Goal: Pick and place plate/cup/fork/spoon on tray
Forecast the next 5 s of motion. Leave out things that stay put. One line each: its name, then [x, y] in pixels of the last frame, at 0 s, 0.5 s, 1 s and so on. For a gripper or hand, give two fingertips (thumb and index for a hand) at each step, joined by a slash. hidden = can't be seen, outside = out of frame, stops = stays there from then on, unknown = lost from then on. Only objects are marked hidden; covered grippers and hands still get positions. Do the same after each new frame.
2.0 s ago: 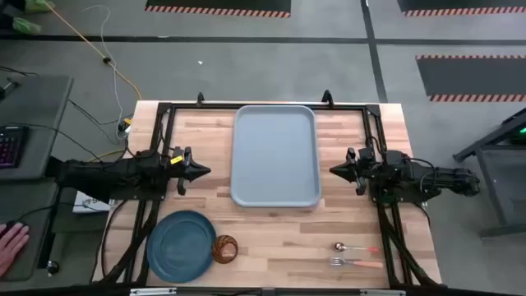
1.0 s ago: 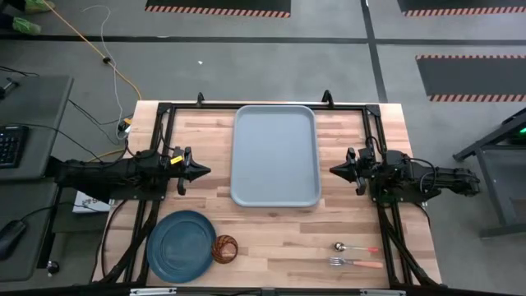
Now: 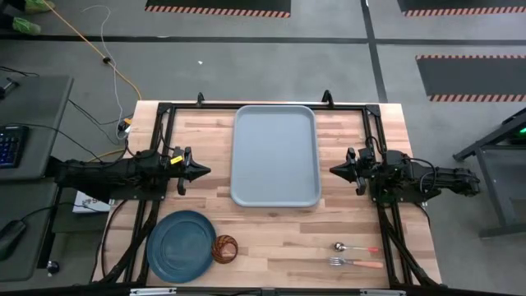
robot's right gripper: [330, 170]/[330, 170] [330, 170]/[330, 170] [330, 170]/[330, 170] [330, 168]/[330, 168] [351, 135]/[350, 135] [347, 229]/[349, 224] [349, 259]/[350, 250] [349, 253]/[349, 245] [349, 250]/[350, 244] [347, 235]/[347, 234] [305, 193]/[305, 193]

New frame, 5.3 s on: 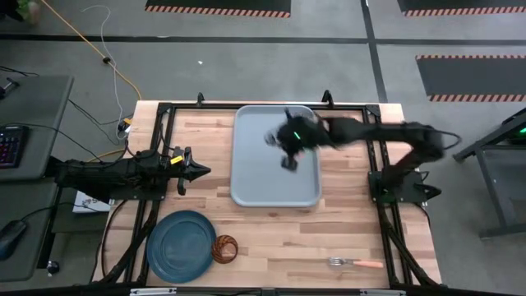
robot's right gripper: [279, 145]/[279, 145] [269, 121]/[269, 121] [270, 125]/[270, 125] [272, 121]/[272, 121] [271, 121]/[271, 121] [270, 121]/[270, 120] [269, 122]/[270, 119] [273, 124]/[275, 117] [286, 159]/[286, 151] [331, 227]/[333, 220] [359, 262]/[360, 252]

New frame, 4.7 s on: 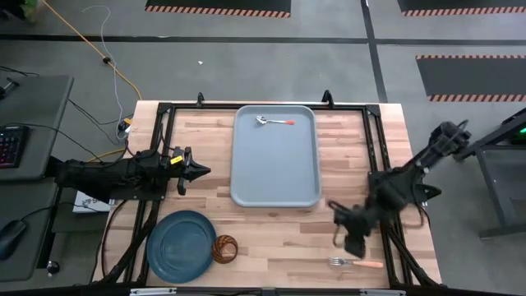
fork with peach handle: [356, 263] [356, 263] hidden hidden [280, 194] [261, 173] [246, 165] [246, 156] [246, 155] [247, 153] [250, 148]
robot's left gripper: [211, 171]/[211, 171] [211, 171]/[211, 171] [211, 171]/[211, 171] [211, 171]/[211, 171] [210, 168]/[210, 168] [202, 147]/[202, 147] [239, 168]/[237, 170] [247, 170]/[241, 172] [249, 181]/[244, 182] stops
robot's right gripper: [346, 249]/[348, 240] [359, 266]/[360, 255] [356, 263]/[357, 256] [323, 244]/[323, 243] [278, 185]/[277, 185] [257, 177]/[257, 176] [244, 168]/[243, 167] [244, 159]/[243, 159] [243, 158]/[242, 157] [244, 164]/[244, 163] [245, 166]/[243, 164]

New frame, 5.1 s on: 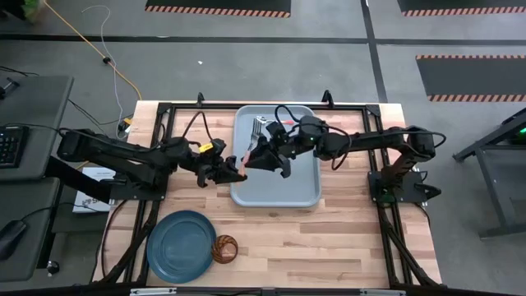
fork with peach handle: [251, 147] [252, 142] [254, 137] [256, 132] [258, 134] [261, 134] hidden [274, 132] stops
robot's left gripper: [248, 176]/[246, 177] [232, 144]/[233, 145] [242, 143]/[243, 144] [253, 141]/[256, 143] [254, 145]/[256, 147] [251, 147]/[257, 154] [217, 125]/[222, 131] stops
robot's right gripper: [246, 166]/[243, 162] [256, 149]/[257, 142] [250, 135]/[254, 131] [252, 135]/[257, 130] [253, 133]/[256, 131] [262, 129]/[262, 128] [287, 125]/[288, 124] [278, 131]/[278, 130] [274, 131]/[274, 130] stops

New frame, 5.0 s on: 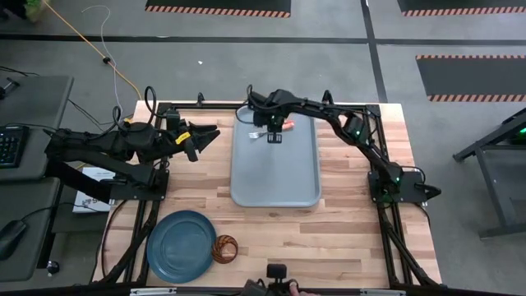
round blue plate: [182, 247] [182, 247] [182, 247] [182, 247] [182, 247] [182, 247] [182, 247] [182, 247] [182, 247] [179, 250] [175, 257]
hand on the right: [288, 294]/[293, 284] [296, 294]/[302, 282] [303, 293]/[311, 281] [308, 294]/[316, 284] [311, 294]/[318, 286] outside outside outside outside outside outside
robot's left gripper: [217, 126]/[219, 131] [217, 126]/[219, 131] [217, 126]/[219, 131] [217, 126]/[219, 131] [217, 126]/[220, 131] [220, 138]/[222, 145] [220, 152]/[221, 163] [197, 202]/[193, 214] [197, 206]/[193, 219] [193, 217]/[190, 227] [187, 222]/[186, 223]
robot's right gripper: [274, 129]/[275, 126] [287, 121]/[287, 121] [290, 121]/[290, 121] [292, 127]/[292, 127] [293, 122]/[293, 122] [286, 130]/[286, 130] [294, 152]/[294, 152] [292, 154]/[292, 154] stops

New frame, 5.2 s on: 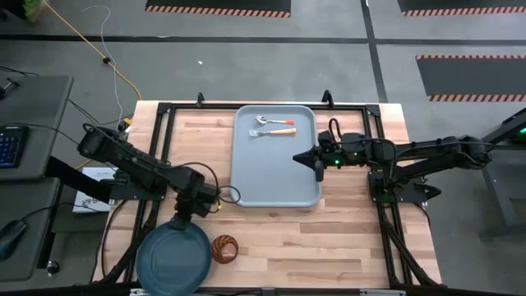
round blue plate: [173, 259] [174, 259] [219, 217] [275, 165] [286, 157] [282, 163] stops
robot's left gripper: [183, 225]/[182, 226] [181, 226]/[181, 226] [224, 182]/[224, 182] [250, 152]/[250, 152] [261, 150]/[261, 150] [255, 162]/[255, 162] [251, 163]/[253, 163] [249, 157]/[256, 158] [242, 138]/[249, 141] [224, 217]/[223, 227] [218, 233]/[219, 244]
robot's right gripper: [293, 158]/[293, 158] [293, 158]/[293, 158] [292, 156]/[292, 156] [317, 136]/[317, 136] [313, 141]/[313, 141] [312, 144]/[312, 144] stops

